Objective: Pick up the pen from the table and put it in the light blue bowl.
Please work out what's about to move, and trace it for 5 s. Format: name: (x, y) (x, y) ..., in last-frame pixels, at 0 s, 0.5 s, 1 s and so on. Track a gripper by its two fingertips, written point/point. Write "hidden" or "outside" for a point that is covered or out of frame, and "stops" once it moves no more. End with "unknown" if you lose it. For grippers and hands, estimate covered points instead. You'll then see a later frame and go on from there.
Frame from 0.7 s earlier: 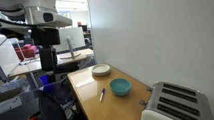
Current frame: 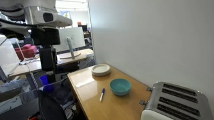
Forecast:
gripper: (53, 81)/(56, 74) (67, 73)/(64, 69) (90, 72)/(80, 71) (104, 80)/(92, 80) (111, 85)/(100, 85) (109, 90)/(98, 90) (108, 90)/(97, 90) (106, 90)/(96, 89) (105, 94)/(96, 93) (104, 96)/(98, 95) (103, 95)/(101, 95)

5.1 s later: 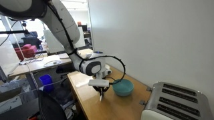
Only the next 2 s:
white pen with purple cap: (102, 94) (105, 83) (109, 74) (114, 73) (117, 76)
gripper: (103, 95)/(101, 95) (104, 87)/(103, 87) (110, 74)/(109, 74) (116, 74)/(114, 74) (119, 78)/(117, 78)

